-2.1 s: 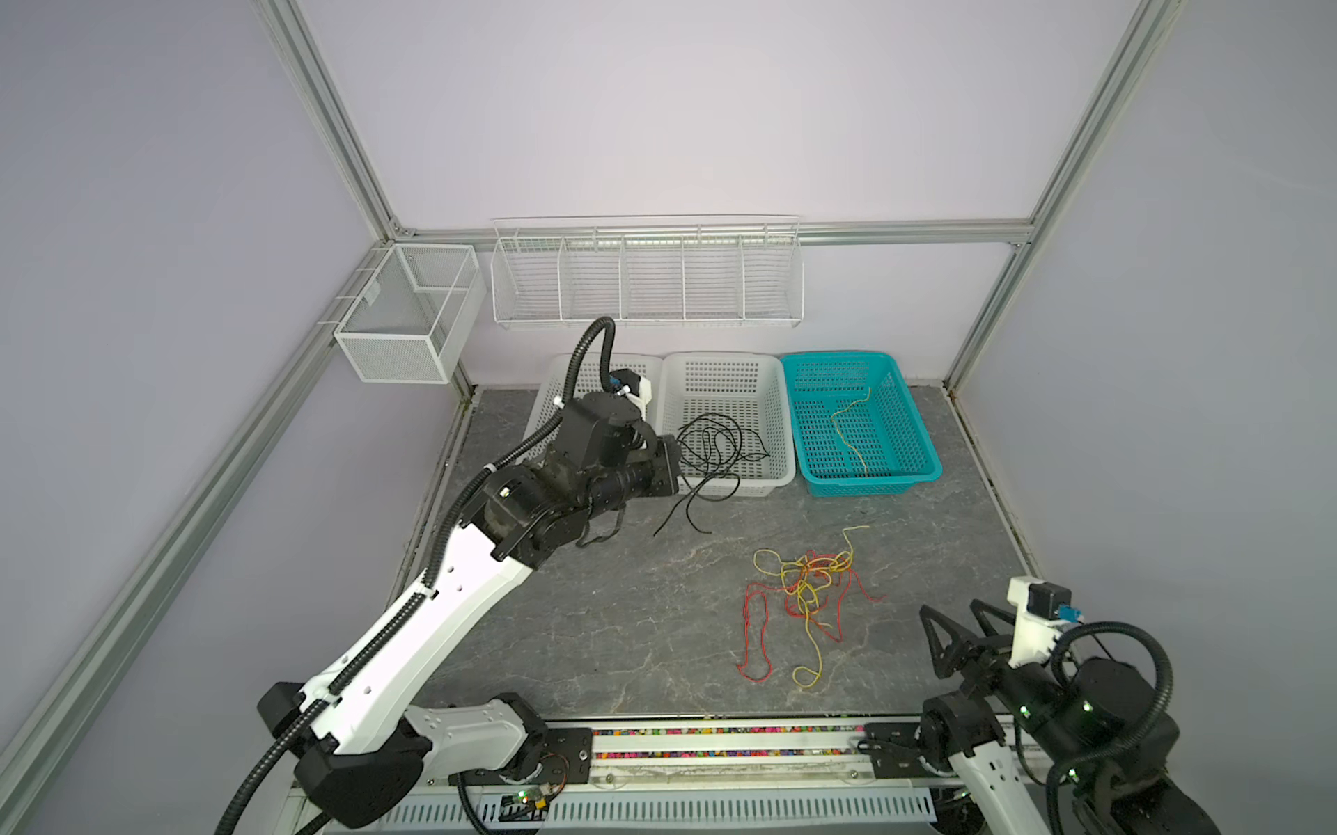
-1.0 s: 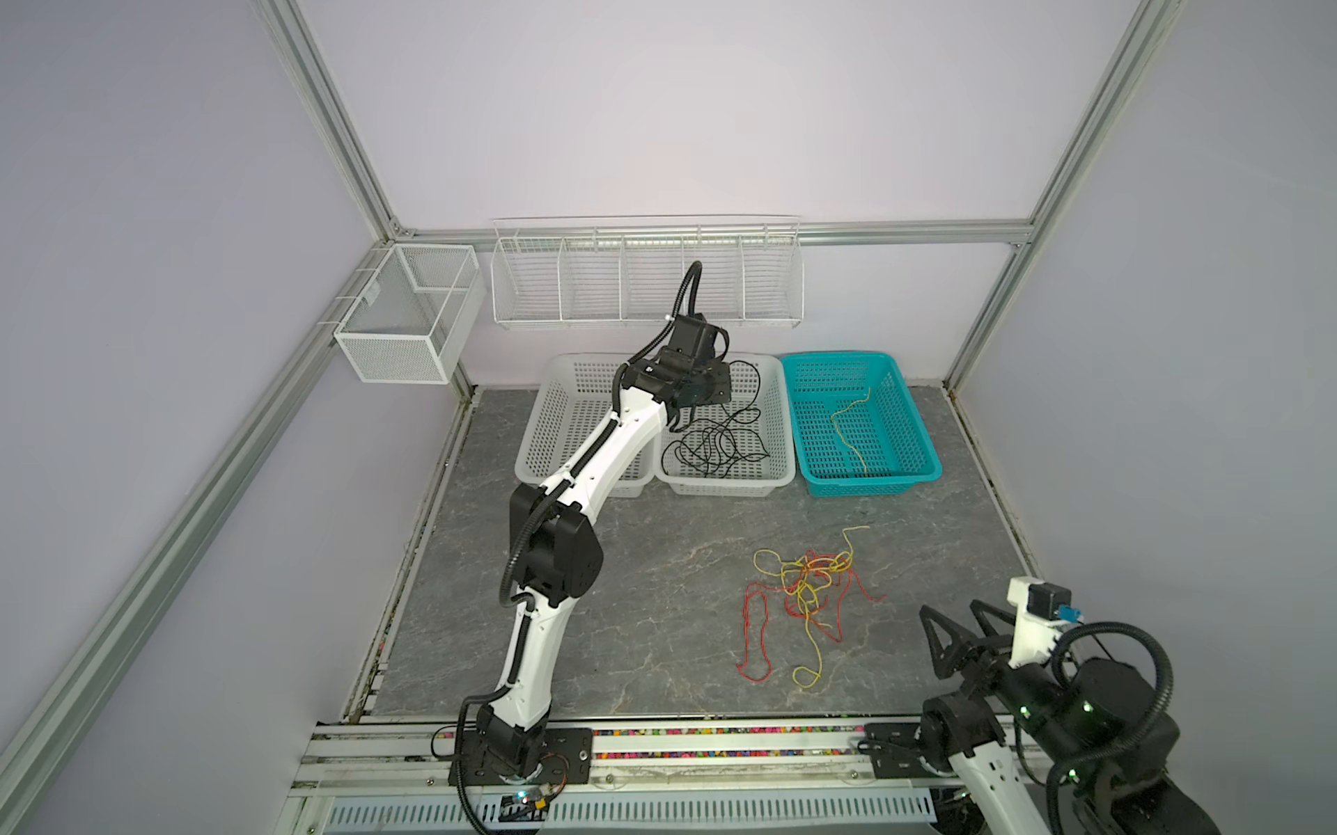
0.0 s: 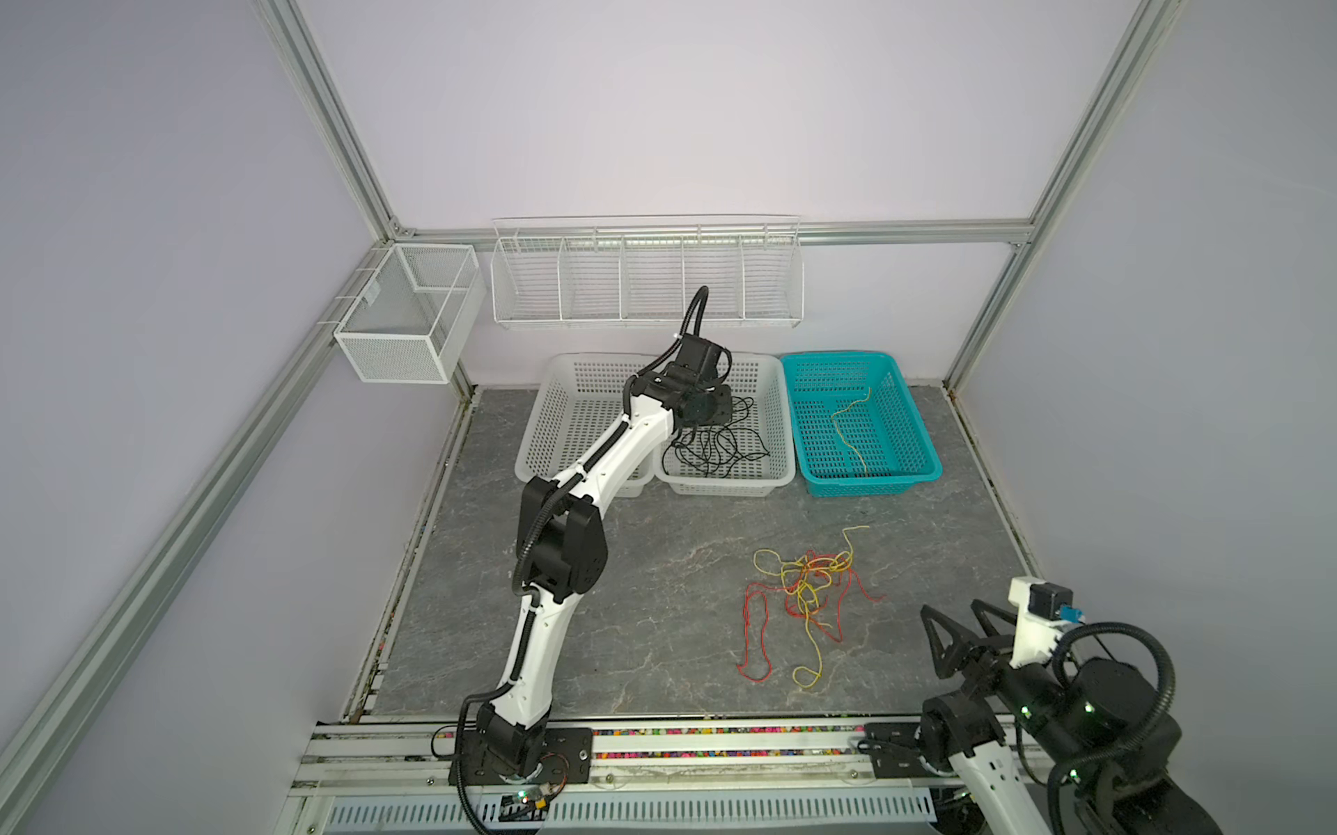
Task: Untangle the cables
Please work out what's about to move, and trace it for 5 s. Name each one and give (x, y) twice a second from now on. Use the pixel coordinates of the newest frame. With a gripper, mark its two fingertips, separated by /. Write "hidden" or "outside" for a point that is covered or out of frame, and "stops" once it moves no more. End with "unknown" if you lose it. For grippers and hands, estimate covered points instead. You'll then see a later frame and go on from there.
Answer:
yellow cable: (808, 591) (808, 591) (808, 591) (808, 591) (808, 591) (808, 591) (775, 584) (754, 586) (733, 588) stops
short red cable: (827, 589) (827, 589) (827, 589) (827, 589) (827, 589) (827, 589) (781, 589) (756, 590) (730, 591) (720, 589) (719, 589)
left gripper: (733, 415)/(716, 426) (716, 433)/(711, 457) (689, 505)/(685, 532) (658, 519)/(652, 550) (646, 520)/(639, 553) (646, 520)/(639, 553) (652, 524)/(643, 557) (674, 546)/(665, 577) (695, 568)/(687, 597) (695, 574)/(688, 600) (689, 579)/(686, 591)
right gripper: (923, 607)/(973, 603) (922, 595)/(975, 595) (905, 564)/(932, 570) (851, 574)/(873, 565) (831, 580)/(846, 564) (833, 582)/(842, 574) (783, 570)/(790, 566) (755, 576)/(761, 571) (726, 581)/(733, 577) (716, 586)/(722, 582) (714, 587)/(721, 582)

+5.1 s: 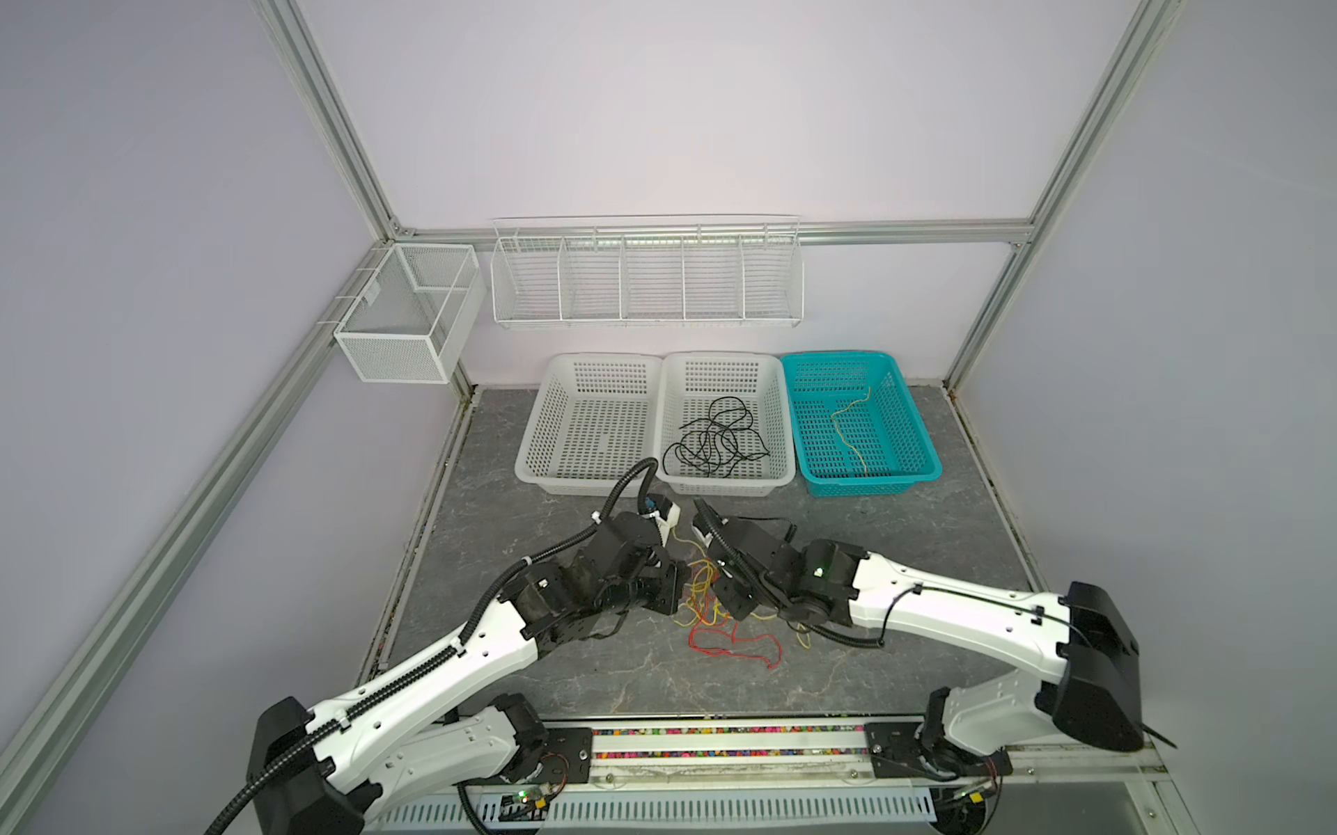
yellow cable: (723, 589) (693, 592) (691, 591) (648, 596) (642, 603) (646, 609) stops
short red cable: (719, 589) (727, 570) (788, 544) (819, 559) (805, 560) (768, 537) (683, 440) (628, 416) (602, 432) (591, 445) (594, 445)
long red cable: (731, 641) (691, 641) (682, 637) (660, 644) (655, 646) (654, 647) (653, 645) stops
left gripper: (687, 580)/(685, 589) (656, 579)/(654, 587) (638, 569)/(636, 576) (627, 563)/(625, 569) stops
right gripper: (714, 587)/(721, 582) (762, 567)/(768, 563) (829, 549)/(836, 545) (861, 547)/(867, 543) (840, 540)/(846, 535) (796, 510)/(802, 506) (714, 416)/(719, 412) (651, 396)/(655, 392) (625, 415)/(629, 411) (610, 420)/(627, 413) (627, 478)/(646, 470)

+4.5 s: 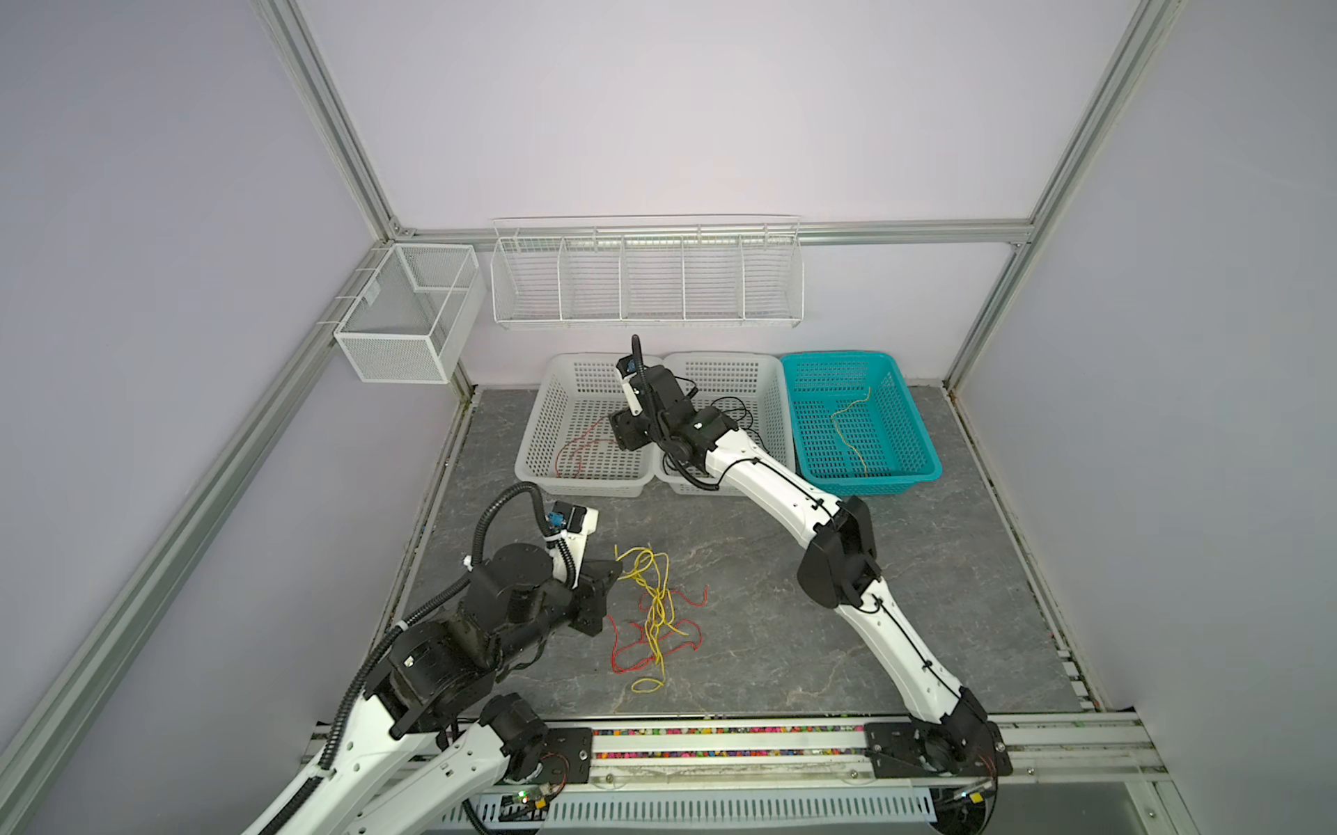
yellow cable: (654, 605) (653, 605) (652, 605) (653, 605) (655, 605) (691, 593) (729, 587) (723, 583) (695, 578) (692, 578) (695, 567)
right gripper: (610, 420)/(627, 413) (627, 478)/(646, 470) (644, 537)/(665, 527) (656, 572)/(675, 563) (661, 574)/(671, 567) (715, 569)/(721, 565) (772, 563)/(776, 559) (772, 575)/(783, 569) (728, 591)/(748, 580) (685, 593)/(699, 580) (692, 574)/(699, 569)

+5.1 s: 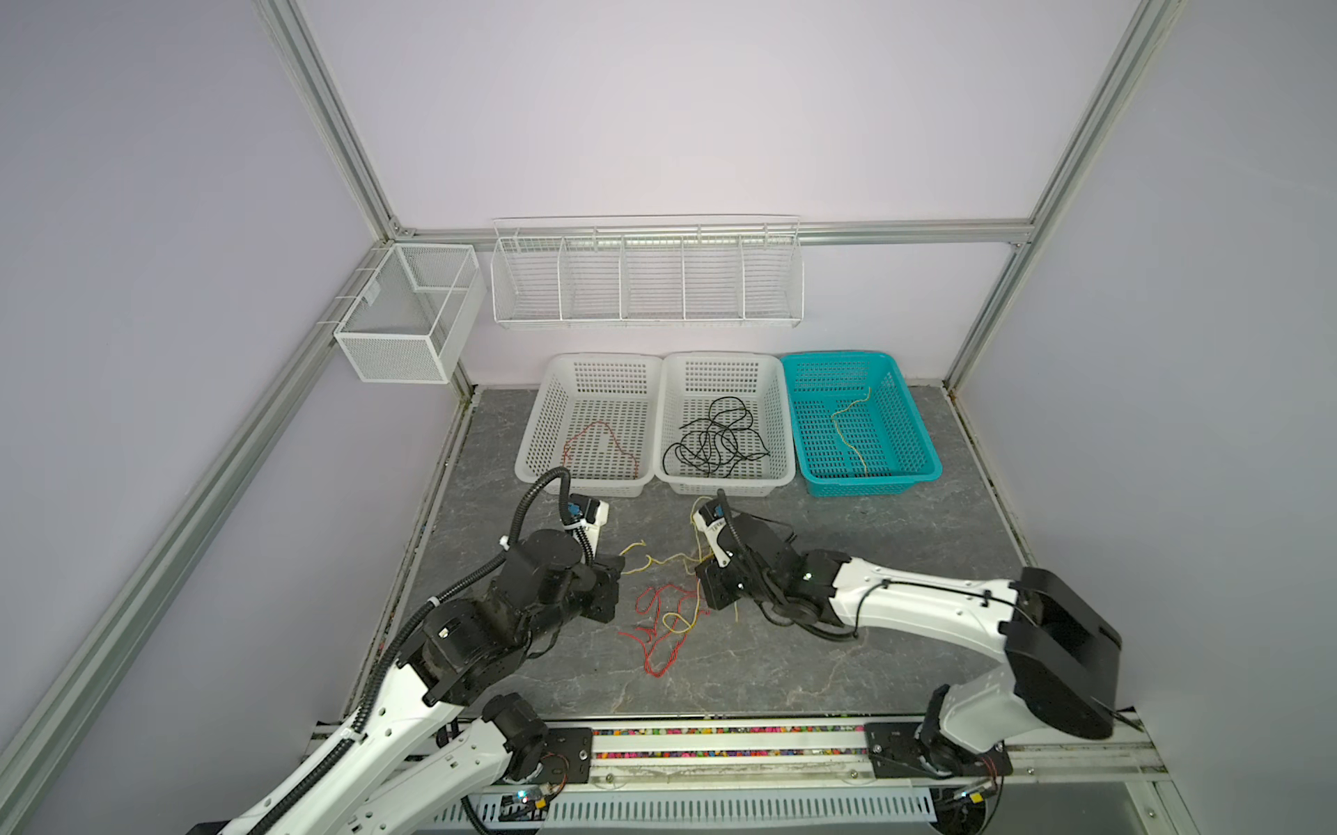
yellow cable: (696, 564) (725, 518) (751, 523) (784, 543) (779, 559) (764, 560) (749, 561) (750, 565) (769, 571) stops
left gripper: (625, 559)/(623, 566) (631, 564)/(629, 570) (631, 564)/(629, 570) (623, 560)/(621, 567) (608, 557)/(606, 564) (621, 561)/(619, 568) (634, 565)/(632, 573) (643, 571)/(641, 579) (648, 576)/(646, 585) (664, 578)/(660, 591) (684, 577)/(676, 600)
right gripper: (696, 570)/(702, 566) (735, 528)/(742, 524) (775, 528)/(780, 524) (849, 550)/(855, 546) (882, 580)/(888, 576) (843, 580)/(849, 575) (804, 579)/(809, 573) (796, 579)/(800, 574) (816, 581)/(820, 577) (811, 580)/(815, 576) (821, 577)/(825, 573)

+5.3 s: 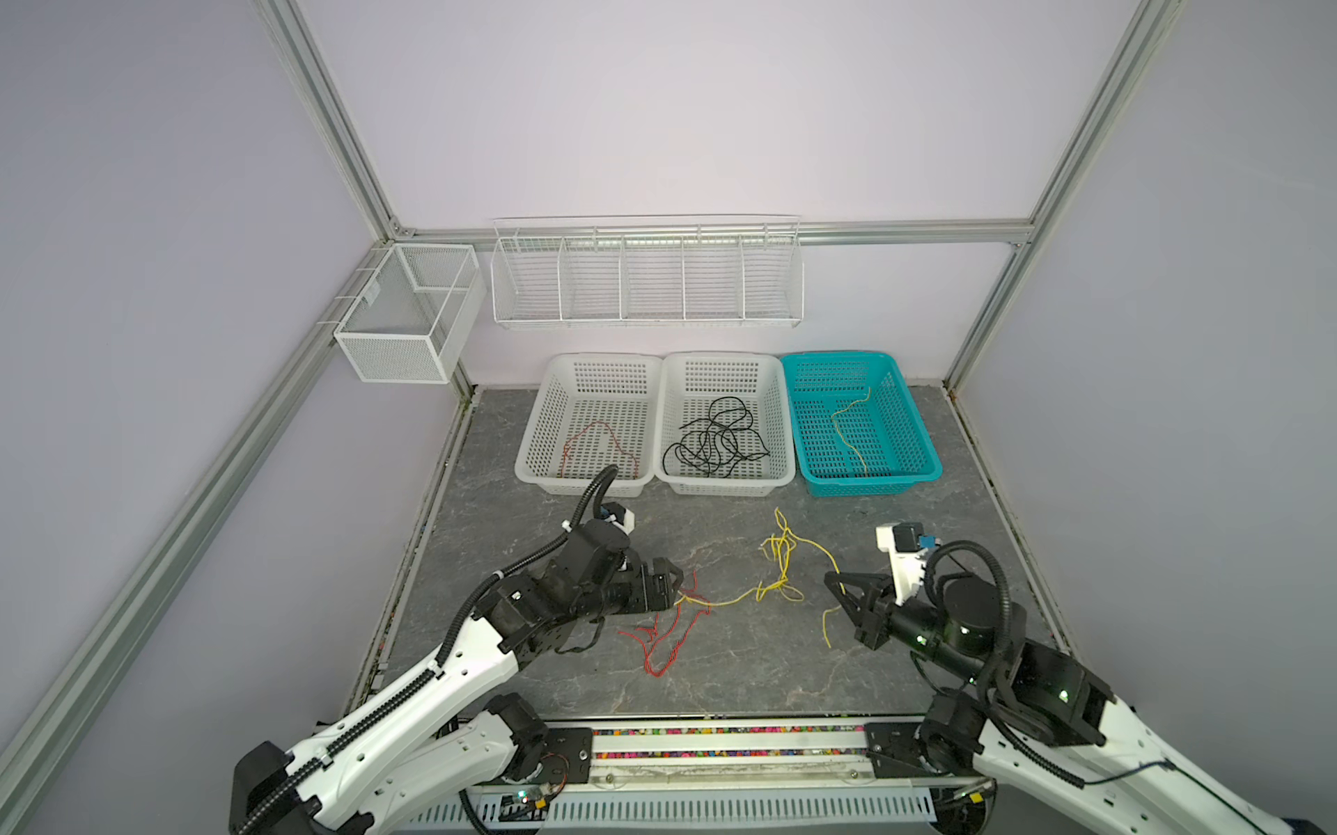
yellow cable: (777, 566) (790, 559) (800, 555) (800, 541) (800, 541) (800, 541) (804, 539) (808, 542) (798, 541) (788, 541) (784, 540)
left gripper: (683, 572)/(675, 599) (698, 572)/(683, 597) (725, 605)/(700, 610) (762, 610)/(737, 589) (773, 599)/(758, 564) (773, 593)/(762, 559) (778, 598)/(761, 559) (773, 601)/(744, 558) (783, 606)/(750, 559) (787, 597)/(749, 563) (782, 585)/(753, 561)
right gripper: (825, 578)/(829, 574) (836, 576)/(840, 572) (840, 566)/(844, 562) (836, 553)/(840, 549) (831, 549)/(836, 545) (833, 549)/(838, 545) (839, 549)/(843, 545) (857, 551)/(861, 547) (856, 549)/(860, 545) (838, 551)/(842, 547) (832, 553)/(837, 549)

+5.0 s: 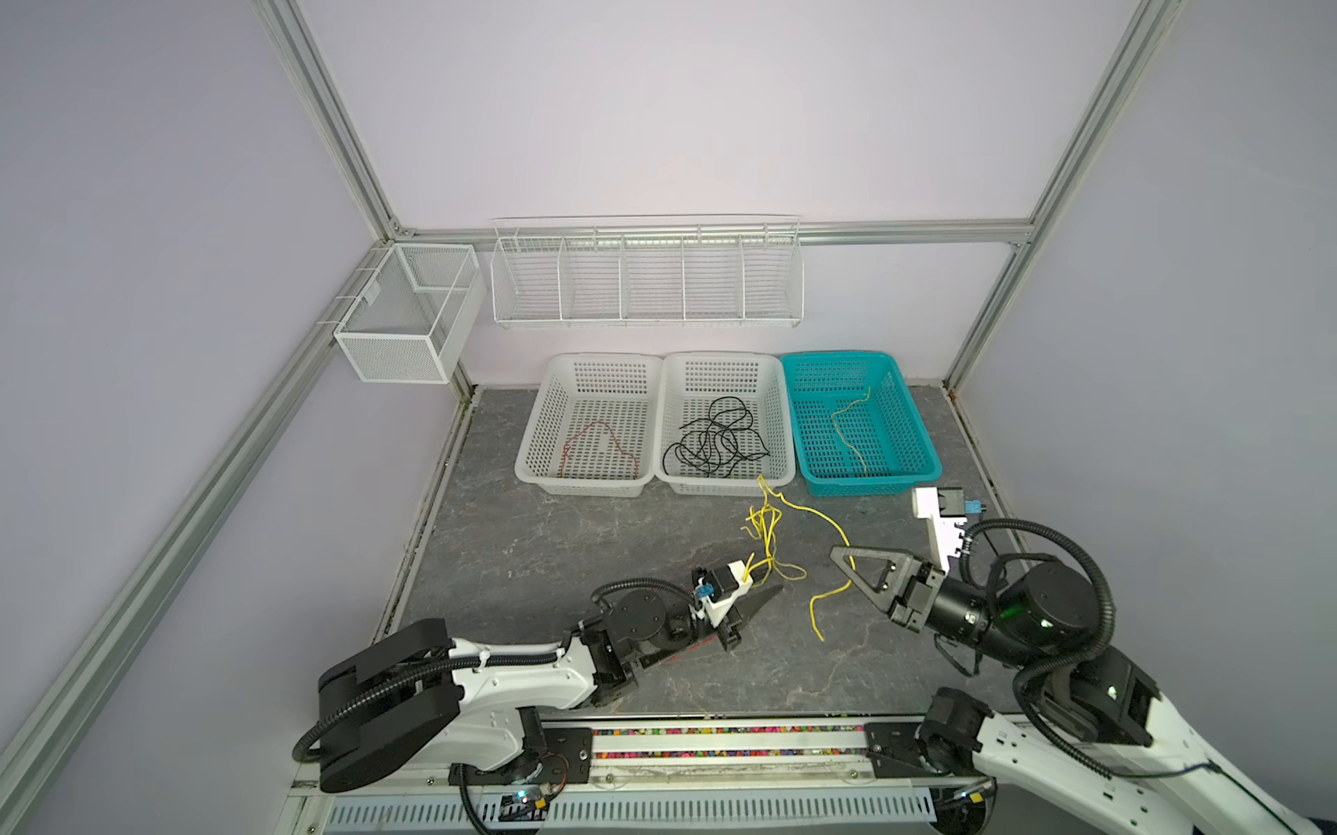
yellow cable: (783, 541) (790, 536) (779, 559) (757, 583) (721, 577) (721, 583) (728, 583) (729, 578) (729, 572) (746, 581) (763, 590)
left gripper: (783, 584)/(752, 559) (769, 591)/(762, 584) (712, 624)/(706, 618) (696, 606)/(690, 601) (714, 598)/(708, 594) (730, 600)/(724, 594) (737, 598)/(730, 593) (738, 594)/(732, 590) (739, 591)/(733, 587) (735, 569)/(727, 565) (729, 546)/(721, 542)
right gripper: (831, 553)/(836, 549) (846, 549)/(850, 545) (856, 559)/(861, 555) (827, 598)/(833, 592) (797, 587)/(821, 581) (762, 584)/(784, 570) (741, 580)/(754, 563) (738, 570)/(750, 555) (739, 560)/(750, 547) (781, 557)/(800, 544) (824, 555)/(853, 541)

